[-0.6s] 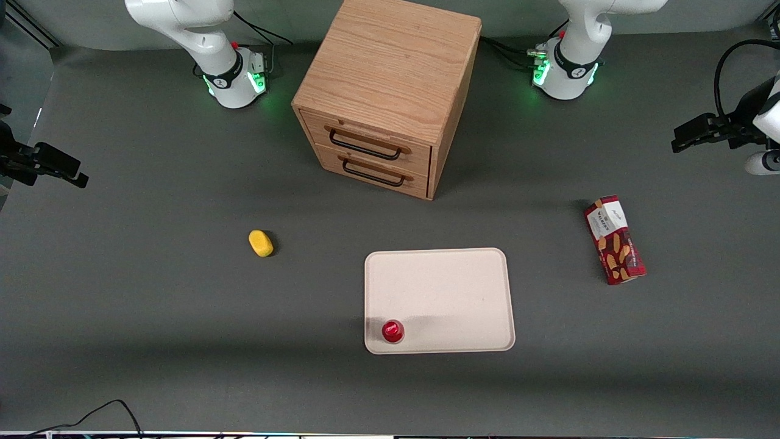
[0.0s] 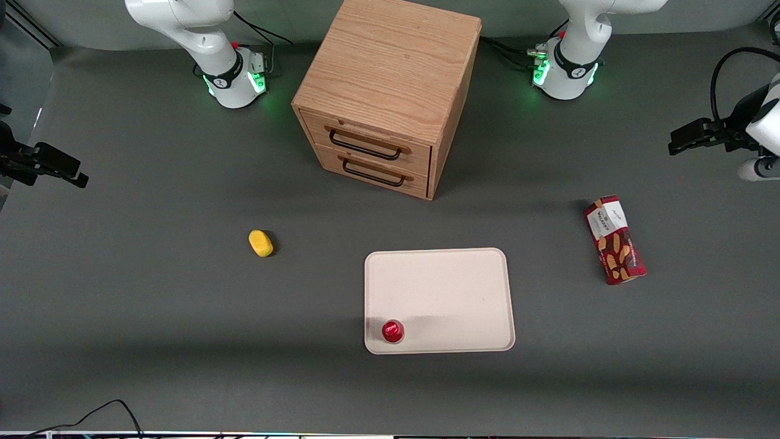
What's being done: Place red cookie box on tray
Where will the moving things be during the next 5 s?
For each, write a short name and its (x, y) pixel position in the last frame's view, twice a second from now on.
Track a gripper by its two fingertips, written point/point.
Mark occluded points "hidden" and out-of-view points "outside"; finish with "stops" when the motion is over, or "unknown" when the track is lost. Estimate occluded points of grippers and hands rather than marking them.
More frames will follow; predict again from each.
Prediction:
red cookie box: (614, 240) (614, 240) (614, 240) (614, 240) (614, 240) (619, 217) (580, 234) (537, 255) (494, 276) (483, 291) (477, 291)
gripper: (671, 151)/(723, 147) (654, 193)/(697, 189) (623, 230)/(659, 225) (609, 246)/(639, 242) (617, 246)/(624, 245) (623, 225)/(625, 225) (670, 166)/(672, 166) (580, 218)/(582, 218) (500, 279)/(502, 278) (493, 296)/(494, 295) (485, 297)/(487, 296)

